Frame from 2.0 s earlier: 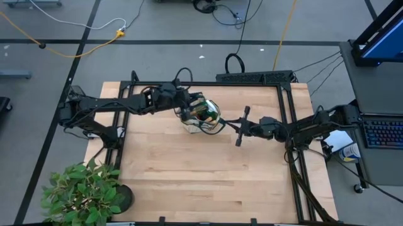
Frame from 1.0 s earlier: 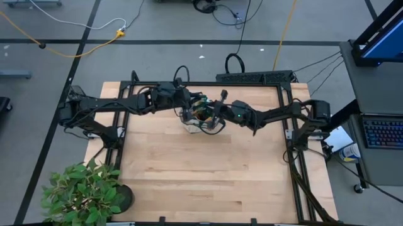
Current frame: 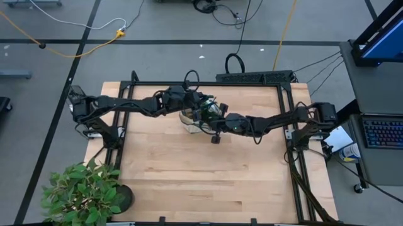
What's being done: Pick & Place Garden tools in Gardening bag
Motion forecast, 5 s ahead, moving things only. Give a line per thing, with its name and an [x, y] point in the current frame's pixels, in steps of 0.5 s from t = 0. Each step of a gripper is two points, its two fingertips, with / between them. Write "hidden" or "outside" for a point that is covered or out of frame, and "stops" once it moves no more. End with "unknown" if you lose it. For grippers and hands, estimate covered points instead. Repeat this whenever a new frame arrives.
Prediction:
canvas gardening bag with green handles: [200, 116] [198, 115] [194, 114] [192, 113] [192, 112] [192, 112] [193, 112] [192, 115] [190, 126] [188, 136] [186, 143]
robot's left gripper: [207, 96]/[208, 98] [200, 102]/[201, 105] [198, 109]/[198, 111] [196, 104]/[196, 111] [188, 99]/[190, 108] [174, 107]/[175, 115] [184, 113]/[183, 122] [187, 121]/[186, 127] [179, 139]/[179, 139] [171, 155]/[171, 155] [175, 154]/[174, 155]
robot's right gripper: [204, 120]/[204, 120] [205, 122]/[206, 117] [204, 121]/[205, 117] [204, 121]/[205, 117] [204, 121]/[205, 116] [205, 123]/[205, 118] [205, 119]/[205, 114] [205, 118]/[205, 113] [204, 120]/[204, 115] [205, 124]/[204, 120] [205, 140]/[203, 135]

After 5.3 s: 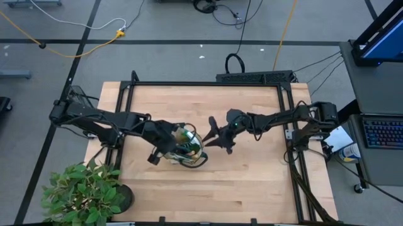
robot's left gripper: [177, 152]/[176, 153] [176, 134]/[176, 135] [176, 125]/[176, 126] [180, 130]/[180, 131] [180, 132]/[180, 133] [180, 131]/[180, 132] [185, 133]/[185, 134] [187, 136]/[187, 137] [187, 131]/[187, 132] [166, 107]/[166, 108] [154, 119]/[154, 120]
robot's right gripper: [204, 144]/[202, 140] [204, 145]/[202, 141] [201, 130]/[200, 125] [201, 129]/[200, 124] [201, 128]/[200, 123] [201, 126]/[200, 121] [200, 126]/[200, 121] [201, 126]/[200, 121] [201, 126]/[200, 121] [218, 115]/[219, 111] [245, 115]/[245, 115]

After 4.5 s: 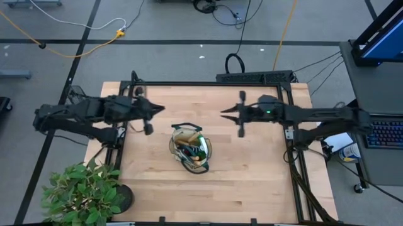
robot's left gripper: [166, 107]/[166, 108] [154, 119]/[154, 120] [151, 130]/[151, 131] [156, 133]/[156, 134] stops
robot's right gripper: [218, 115]/[219, 111] [245, 115]/[245, 115] [256, 120]/[256, 120] [260, 122]/[260, 122] [256, 122]/[256, 122] stops

